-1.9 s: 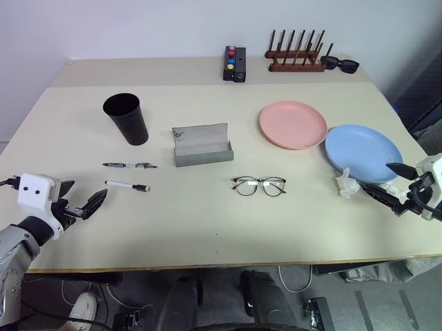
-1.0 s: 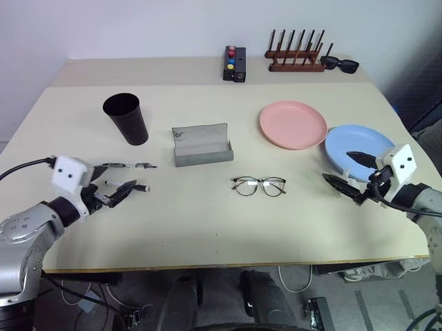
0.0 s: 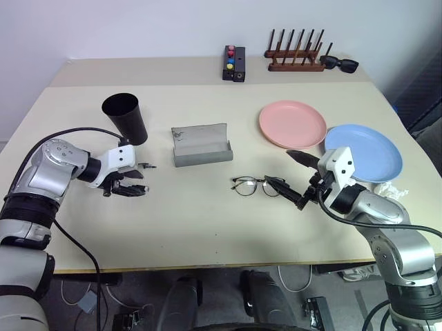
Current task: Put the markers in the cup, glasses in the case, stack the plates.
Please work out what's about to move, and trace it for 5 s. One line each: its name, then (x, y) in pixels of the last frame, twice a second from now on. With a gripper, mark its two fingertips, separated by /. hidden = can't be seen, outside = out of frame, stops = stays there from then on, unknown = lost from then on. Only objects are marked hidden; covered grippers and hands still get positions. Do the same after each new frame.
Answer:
white marker with black cap: (128, 186) (135, 169) (132, 74) (111, 73) hidden hidden hidden (130, 121) stops
black and clear pen: (130, 165) (130, 165) (130, 165) (130, 165) (130, 165) (130, 165) (130, 165) (130, 165) (124, 169) (137, 81) (112, 57)
left gripper: (144, 177)/(146, 192) (152, 156)/(154, 163) (133, 54)/(138, 58) (107, 54)/(113, 56) (104, 62)/(124, 65) (109, 59)/(130, 62) (139, 111)/(153, 134) (138, 152)/(141, 179) (137, 163)/(140, 168) (142, 69)/(146, 74) (113, 43)/(117, 46)
right gripper: (286, 152)/(264, 176) (283, 147)/(262, 174) (252, 134)/(232, 164) (234, 137)/(213, 168) (234, 136)/(213, 168) (232, 135)/(212, 168) (231, 136)/(211, 169) (230, 137)/(211, 170) stops

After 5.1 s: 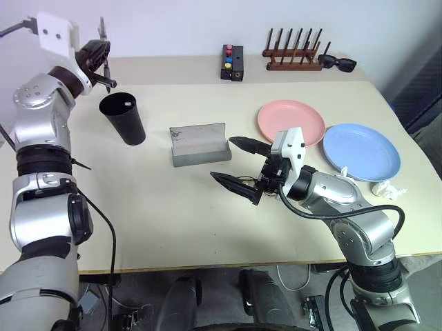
black and clear pen: (106, 55) (119, 99) (122, 114) stops
grey glasses case: (202, 146) (202, 146) (202, 146) (202, 146) (202, 146) (202, 146) (198, 151) (192, 166) (193, 170) (193, 191) (192, 192)
left gripper: (105, 41)/(110, 43) (104, 63)/(122, 68) (104, 57)/(128, 64) (128, 92)/(148, 107) (179, 141)/(192, 164) (195, 154)/(204, 172) (184, 164)/(187, 174) (178, 182)/(180, 191) (177, 189)/(180, 194) (168, 207)/(171, 214) (163, 196)/(168, 208)
right gripper: (229, 139)/(210, 172) (229, 139)/(210, 172) (229, 138)/(210, 171) (246, 128)/(227, 161) (257, 138)/(237, 169) (261, 143)/(240, 172) (255, 143)/(234, 172) (251, 142)/(231, 173) (249, 142)/(230, 173) (251, 145)/(233, 174) (255, 153)/(243, 178)

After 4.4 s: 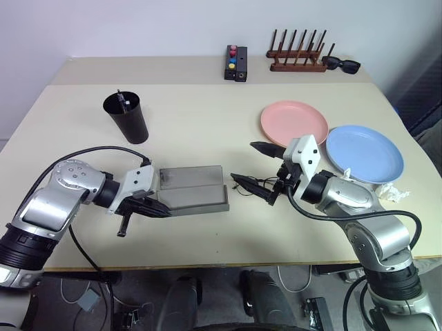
thin-framed clear eyeglasses: (259, 186) (259, 186) (259, 186) (259, 186) (261, 184) (264, 182) (266, 180) stops
left gripper: (169, 210)/(172, 215) (164, 198)/(169, 209) (158, 187)/(165, 203) (158, 181)/(166, 201) (163, 180)/(171, 203) (166, 179)/(174, 201) (167, 179)/(174, 201) (165, 181)/(172, 204) (160, 181)/(168, 202) (152, 175)/(161, 194) (158, 172)/(168, 192)
right gripper: (250, 143)/(231, 174) (255, 151)/(241, 177) (259, 159)/(251, 181) (260, 167)/(257, 183) (259, 176)/(258, 181) (263, 174)/(262, 180) (267, 170)/(265, 175) (267, 170)/(265, 175) (267, 169)/(265, 173) (265, 163)/(264, 168) (269, 168)/(267, 173)

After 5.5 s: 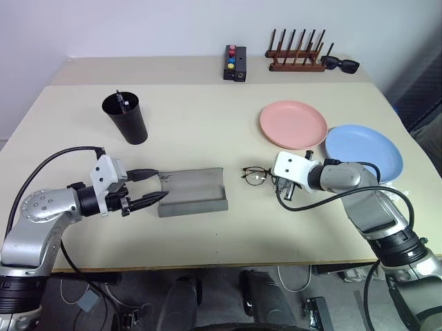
thin-framed clear eyeglasses: (268, 178) (268, 178) (268, 177) (268, 177) (268, 177) (268, 177) (268, 177) (268, 177) (269, 177) (269, 174) (257, 167)
right gripper: (268, 170)/(266, 173) (268, 169)/(266, 173) (269, 167)/(270, 173) (269, 161)/(271, 169) (259, 145)/(259, 151) (260, 145)/(259, 154) (263, 157)/(263, 162) (267, 162)/(266, 174) (270, 163)/(268, 178) (269, 164)/(269, 173) (256, 158)/(256, 162)

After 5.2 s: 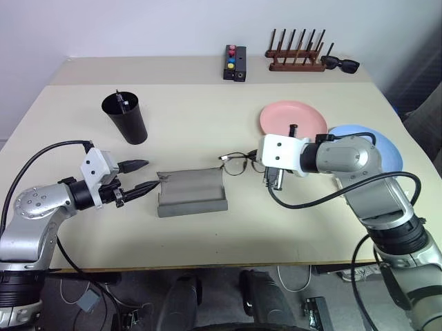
thin-framed clear eyeglasses: (249, 163) (195, 181) (188, 186) (186, 195) (188, 194) (191, 192) (186, 194) hidden hidden hidden hidden
left gripper: (149, 162)/(161, 181) (147, 153)/(160, 172) (144, 159)/(155, 178) (141, 164)/(150, 183) (152, 158)/(161, 174) (189, 160)/(191, 163) (193, 172)/(195, 174) (196, 194)/(198, 197) (189, 184)/(191, 187) (177, 164)/(179, 167) (185, 172)/(187, 175)
right gripper: (248, 153)/(247, 157) (198, 173)/(197, 178) (189, 176)/(189, 182) (196, 174)/(195, 185) (214, 162)/(213, 170) (235, 176)/(235, 179) (238, 178)/(238, 181) (239, 177)/(238, 179) (252, 169)/(251, 172) (275, 156)/(274, 159) (281, 148)/(280, 152)

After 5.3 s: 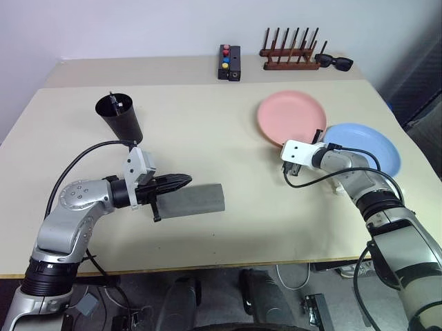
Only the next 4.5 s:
pink plate: (291, 119) (281, 151) (279, 165) stops
blue plate: (362, 152) (367, 155) (370, 156) (371, 157) (373, 154) (333, 131) (289, 157) (281, 166) stops
crumpled white tissue: (343, 182) (343, 182) hidden (347, 184) (347, 182) (346, 179) (346, 179) (346, 179) (348, 178) (346, 165)
left gripper: (191, 177)/(192, 179) (190, 175)/(191, 178) (194, 176)/(195, 179) (200, 174)/(202, 177) (204, 173)/(205, 176) (200, 171)/(201, 174) (198, 170)/(199, 173) (198, 170)/(199, 173) (207, 173)/(209, 175) (211, 175)/(213, 177)
right gripper: (285, 143)/(284, 148) (280, 176)/(281, 181) (290, 175)/(288, 193) (326, 161)/(317, 176) (343, 153)/(336, 162) (309, 149)/(307, 155) (275, 178)/(271, 183) (279, 171)/(272, 191) (331, 173)/(316, 187) (349, 164)/(338, 171)

